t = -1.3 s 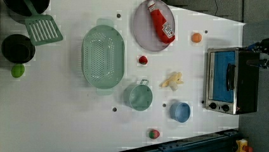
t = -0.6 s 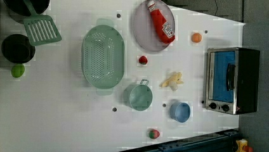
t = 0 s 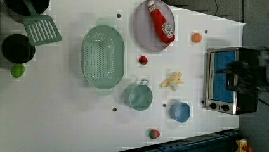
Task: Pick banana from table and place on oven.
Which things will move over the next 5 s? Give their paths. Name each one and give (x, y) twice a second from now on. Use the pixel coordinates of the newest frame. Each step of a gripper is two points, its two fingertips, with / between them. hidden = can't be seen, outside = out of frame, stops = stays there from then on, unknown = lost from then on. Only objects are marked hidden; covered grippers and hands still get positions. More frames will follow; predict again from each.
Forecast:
peeled toy banana: (173, 81) (173, 81) (173, 80) (180, 77) (186, 74) (198, 71) (240, 65) (260, 69) (262, 77) (256, 78) (252, 78)
black robot gripper: (215, 73)/(226, 88) (185, 74)/(197, 87) (180, 69)/(189, 81) (181, 70)/(188, 79) (181, 72)/(187, 77) (189, 73)/(193, 75) (230, 66)/(234, 68) (251, 69)/(255, 74) (254, 77)/(259, 81) (252, 77)/(258, 85) (253, 77)/(259, 88)

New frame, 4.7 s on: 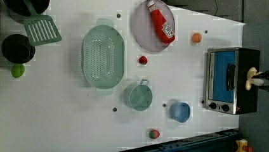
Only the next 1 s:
black robot gripper: (252, 77)/(258, 87) (254, 76)/(260, 89) (258, 60)/(264, 73)

